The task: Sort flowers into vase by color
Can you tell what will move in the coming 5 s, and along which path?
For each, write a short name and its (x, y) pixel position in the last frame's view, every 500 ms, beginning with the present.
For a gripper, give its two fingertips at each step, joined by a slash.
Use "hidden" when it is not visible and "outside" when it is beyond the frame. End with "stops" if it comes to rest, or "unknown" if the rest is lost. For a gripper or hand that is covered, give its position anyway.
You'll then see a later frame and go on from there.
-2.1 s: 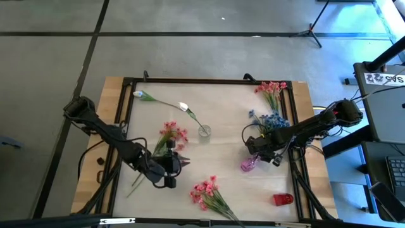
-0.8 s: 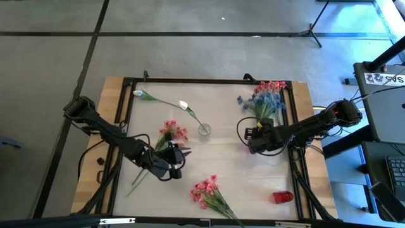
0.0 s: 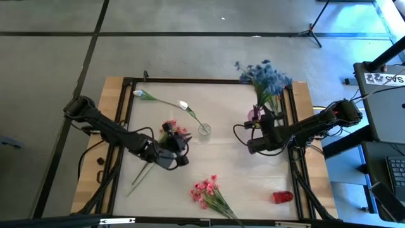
purple glass vase: (254, 117) (251, 120) (247, 124) (240, 141) (237, 155) (240, 163) (237, 168) (236, 170) (235, 170) (235, 172) (237, 173)
blue flower bunch: (263, 84) (257, 89) (251, 94) (240, 111) (225, 133) (232, 142) (226, 146) (228, 150) (227, 150) (230, 155) (234, 162)
robot's left gripper: (191, 134)/(192, 136) (204, 138)/(204, 140) (214, 149)/(215, 151) (217, 169)/(217, 172) (215, 171)/(215, 173) (218, 166)/(218, 172) (224, 164)/(223, 173) (231, 165)/(231, 174) (238, 165)/(237, 174) (237, 166)/(237, 173) (237, 169)/(236, 176)
robot's right gripper: (254, 105)/(261, 103) (247, 111)/(254, 109) (244, 115)/(250, 113) (238, 133)/(243, 129) (231, 148)/(236, 143) (236, 158)/(241, 152) (233, 163)/(237, 157) (232, 166)/(236, 160) (228, 165)/(233, 159) (226, 170)/(231, 160) (230, 178)/(233, 166)

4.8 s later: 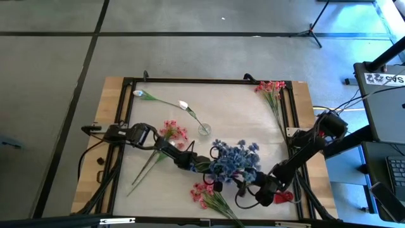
purple glass vase: (235, 174) (238, 173) (241, 173) (245, 169) (255, 153) (264, 137) (266, 135) (266, 135) (266, 134) stops
blue flower bunch: (233, 162) (235, 161) (238, 160) (242, 155) (255, 134) (267, 114) (268, 110) (267, 111) (265, 110) (262, 108) (260, 110)
robot's left gripper: (237, 168)/(236, 176) (236, 169)/(236, 177) (235, 170)/(235, 178) (234, 169)/(233, 177) (219, 157)/(220, 168) (202, 154)/(203, 167) (182, 139)/(186, 151) (178, 134)/(182, 146) (178, 131)/(182, 142) (179, 133)/(182, 144) (177, 134)/(181, 145)
robot's right gripper: (227, 176)/(231, 164) (230, 175)/(232, 165) (229, 172)/(231, 165) (231, 171)/(232, 164) (240, 152)/(244, 147) (263, 128)/(268, 125) (264, 128)/(269, 124) (262, 133)/(269, 126) (263, 133)/(270, 127) (266, 129)/(268, 127) (262, 130)/(265, 128)

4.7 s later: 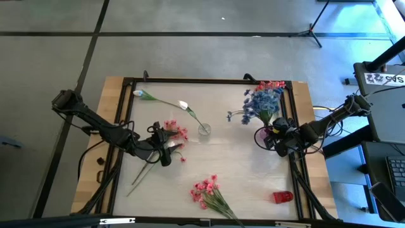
purple glass vase: (265, 133) (261, 134) (256, 135) (252, 136) stops
blue flower bunch: (261, 108) (259, 112) (257, 116) stops
robot's left gripper: (179, 134)/(182, 145) (177, 134)/(180, 145) (177, 133)/(180, 144) (177, 129)/(181, 139) (177, 129)/(181, 139) (175, 130)/(179, 139) (174, 130)/(178, 139) (173, 134)/(176, 144) (173, 138)/(178, 145) (152, 152)/(158, 158) (153, 159)/(160, 166)
robot's right gripper: (265, 130)/(268, 127) (259, 134)/(262, 131) (252, 135)/(255, 133) (252, 135)/(255, 133) (251, 137)/(255, 133) (251, 139)/(259, 132) (251, 140)/(260, 133) (261, 153)/(268, 143) (286, 151)/(280, 143) (307, 84)/(306, 75) (302, 72)/(306, 64)

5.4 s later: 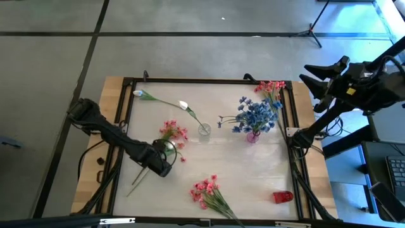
white tulip: (156, 161) (161, 159) (167, 156) (185, 140) (205, 119) (211, 112) (212, 109) (213, 109) (213, 109) (213, 108) (215, 106)
robot's left gripper: (155, 157)/(162, 164) (154, 154)/(159, 157) (169, 155)/(169, 155) (196, 135)/(196, 135) (215, 115)/(215, 116) (215, 108)/(215, 109) (214, 106)/(215, 107) (213, 107)/(214, 107) (214, 111)/(216, 114) (206, 113)/(210, 119) (207, 107)/(210, 113)
robot's right gripper: (297, 77)/(302, 69) (290, 82)/(296, 75) (281, 93)/(286, 84) (278, 96)/(283, 87) (279, 94)/(284, 86) (279, 94)/(284, 86) (279, 94)/(284, 86) (279, 94)/(284, 86) (278, 96)/(283, 87) stops

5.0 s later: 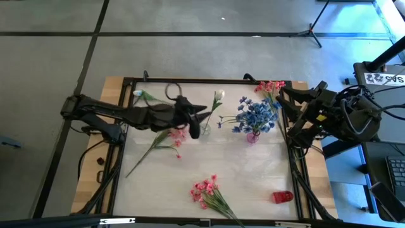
white tulip: (153, 99) (153, 99) (153, 99) (153, 99) (153, 99) (153, 100) (152, 94) (150, 83) (150, 109) (169, 132) (193, 132)
robot's left gripper: (207, 107)/(210, 113) (173, 71)/(178, 73) (150, 73)/(155, 71) (147, 85)/(150, 82) (147, 97)/(149, 94) (145, 101)/(146, 98) (151, 81)/(151, 81) (152, 74)/(152, 74) (153, 105)/(153, 105) (178, 139)/(178, 139) (196, 129)/(196, 129)
robot's right gripper: (276, 97)/(282, 89) (276, 97)/(282, 89) (270, 105)/(276, 96) (264, 125)/(268, 110) (263, 129)/(266, 114) (269, 118)/(273, 103) (269, 117)/(274, 103) (271, 110)/(278, 96) (272, 106)/(280, 92) (272, 106)/(280, 92) (270, 108)/(278, 94)

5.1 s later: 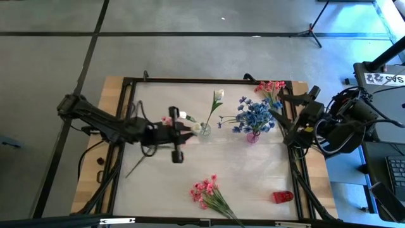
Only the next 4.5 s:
white tulip: (215, 106) (215, 106) (214, 104) (210, 97) stops
white tulip: (197, 130) (208, 125) (208, 118) (207, 114) (207, 109) (206, 103) (209, 103) (218, 106) (219, 111) (219, 111)
clear glass vase: (204, 130) (204, 130) (204, 129) (202, 124) stops
robot's left gripper: (201, 130)/(201, 131) (212, 123)/(212, 123) (213, 118)/(213, 118) (213, 115)/(213, 115) (211, 106)/(211, 106) (208, 99)/(208, 99) (207, 102)/(210, 105) (204, 104)/(207, 110) (202, 116)/(205, 123) (178, 137)/(178, 145)
robot's right gripper: (269, 109)/(277, 95) (269, 110)/(277, 95) (269, 110)/(277, 95) (269, 110)/(277, 95) (269, 110)/(277, 95) (269, 110)/(277, 95) (269, 110)/(277, 95) (268, 112)/(276, 97) (265, 125)/(269, 110) (254, 146)/(257, 130)

